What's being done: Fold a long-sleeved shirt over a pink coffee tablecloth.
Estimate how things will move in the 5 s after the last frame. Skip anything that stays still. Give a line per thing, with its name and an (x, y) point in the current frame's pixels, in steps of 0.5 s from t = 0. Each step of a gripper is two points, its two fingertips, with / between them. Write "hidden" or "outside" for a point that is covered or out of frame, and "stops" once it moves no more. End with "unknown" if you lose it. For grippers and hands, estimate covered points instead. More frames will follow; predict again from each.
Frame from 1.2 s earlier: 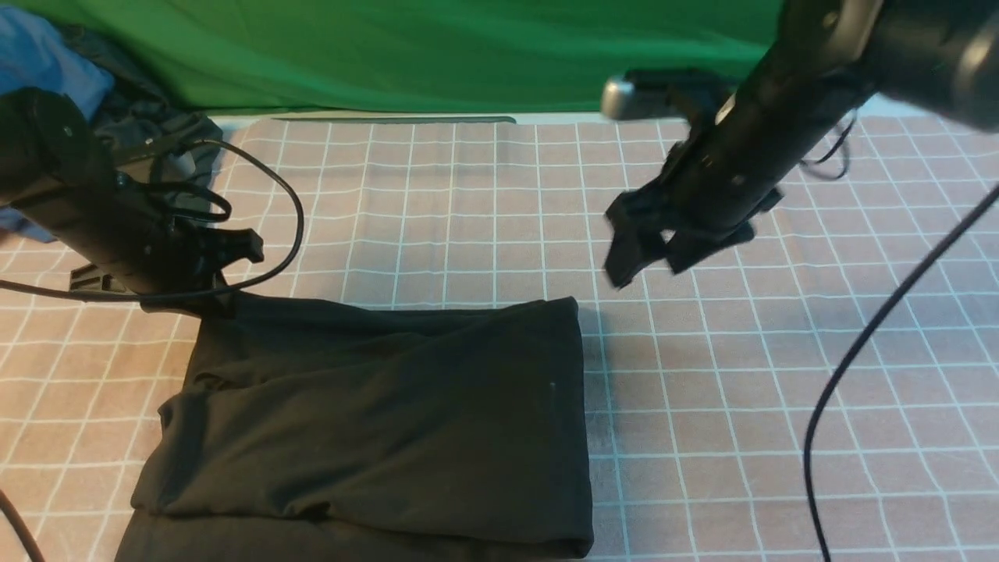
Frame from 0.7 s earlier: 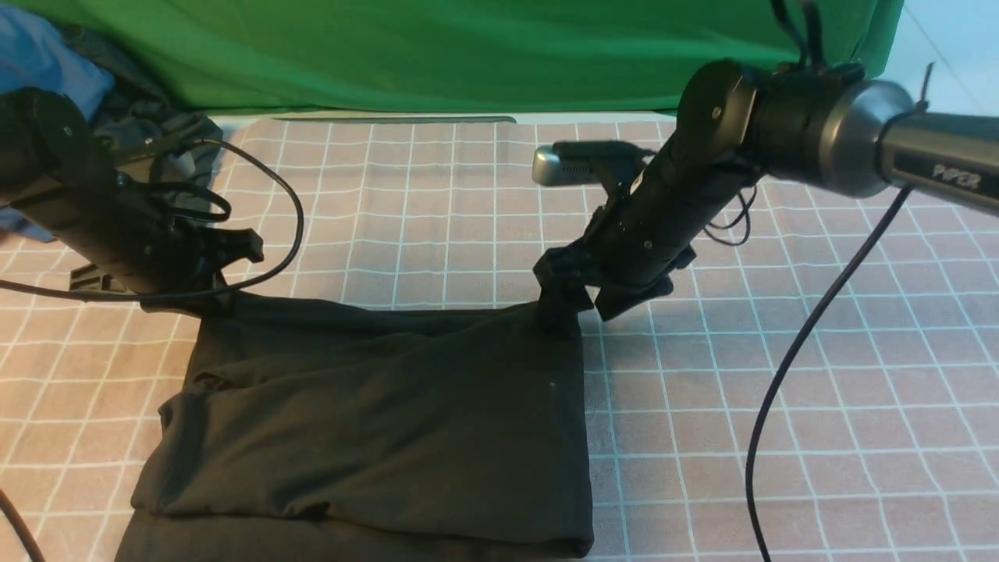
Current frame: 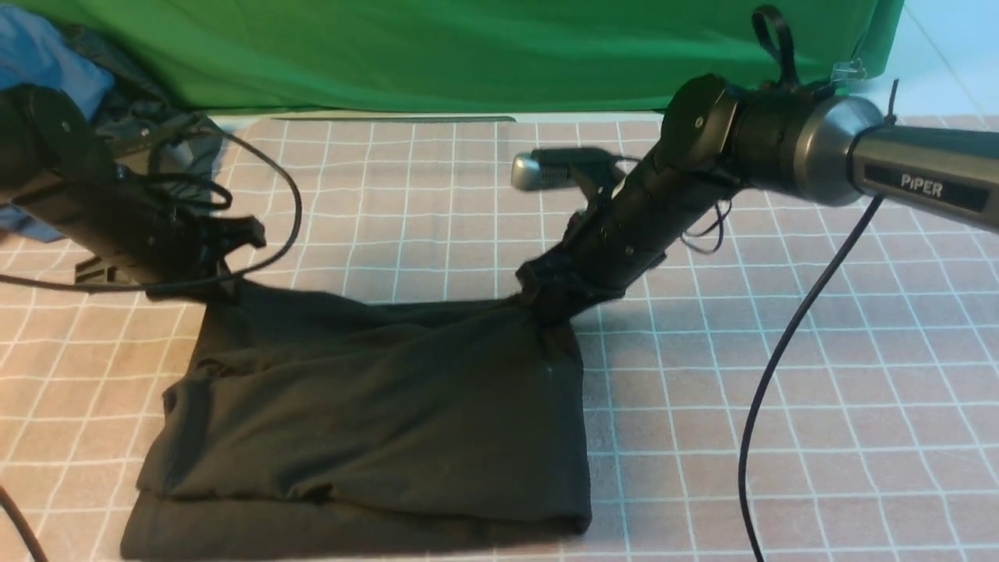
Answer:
black long-sleeved shirt: (372, 420) (402, 336) (413, 319) stops
robot's left gripper: (225, 296)/(232, 295) (238, 204)/(245, 201) (245, 201)/(258, 195) (179, 122)/(224, 106) outside (2, 293)/(5, 293) outside outside (4, 339)/(6, 339) (62, 483)/(64, 483) (56, 483)/(59, 483)
robot's right gripper: (536, 320)/(546, 317) (576, 218)/(586, 217) (574, 210)/(596, 207) (622, 134)/(627, 132) outside outside outside outside outside outside outside

